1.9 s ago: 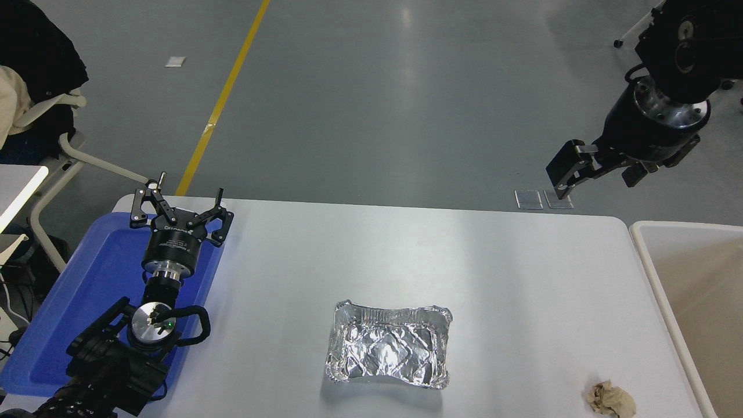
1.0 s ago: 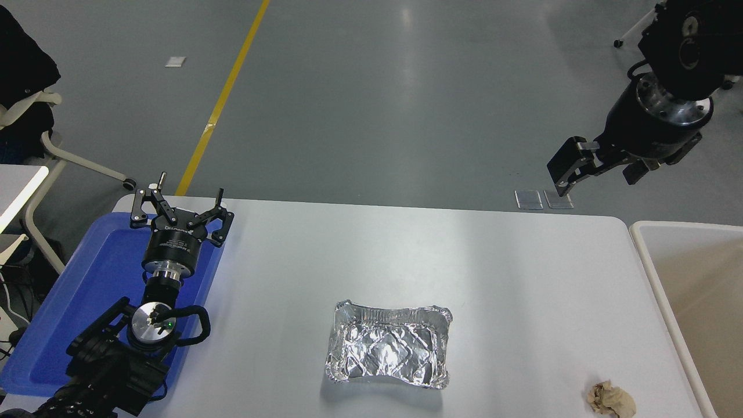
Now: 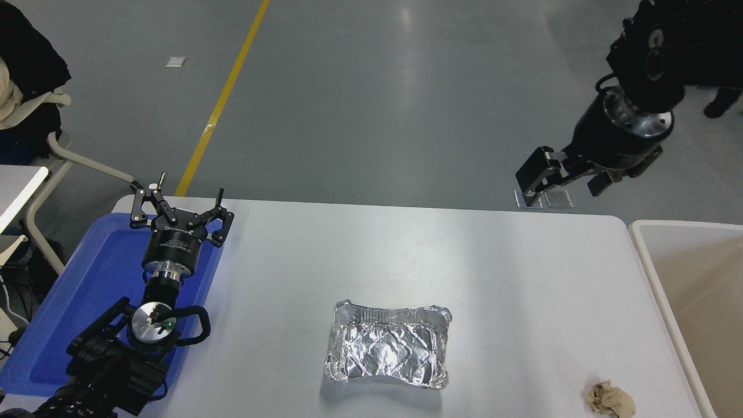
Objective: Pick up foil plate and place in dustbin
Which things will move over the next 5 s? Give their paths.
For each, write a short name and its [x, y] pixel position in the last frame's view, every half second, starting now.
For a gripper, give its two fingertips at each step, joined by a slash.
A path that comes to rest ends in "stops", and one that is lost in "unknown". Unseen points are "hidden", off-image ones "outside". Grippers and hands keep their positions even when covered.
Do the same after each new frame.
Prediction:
crinkled silver foil tray: [389, 345] [389, 345] [389, 345] [389, 345] [389, 345] [389, 345] [386, 350] [382, 358] [425, 326] [483, 246] [513, 196]
robot's right gripper: [529, 202]/[589, 192] [463, 253]/[512, 243] [437, 281]/[475, 278] [436, 326]/[472, 328] [430, 344]/[465, 349] [435, 343]/[457, 348] [442, 359]/[442, 359] [439, 367]/[439, 367] [489, 330]/[489, 330] [552, 246]/[552, 246] [591, 168]/[591, 168]

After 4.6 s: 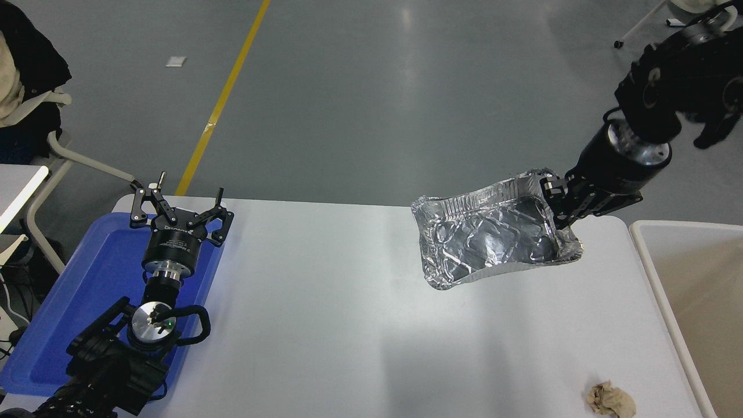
crinkled silver foil tray: [493, 230] [517, 189] [570, 167] [673, 187] [742, 228] [742, 259] [742, 284] [742, 286] [742, 285] [742, 291] hidden
robot's right gripper: [561, 230]/[561, 230] [595, 162]/[595, 162] [638, 154]/[638, 154] outside outside outside outside outside outside outside outside

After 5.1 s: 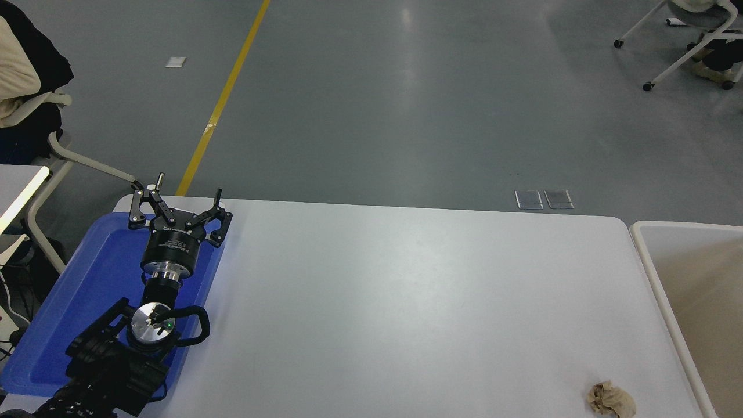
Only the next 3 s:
robot's right gripper: outside outside outside outside outside outside [682, 201]/outside

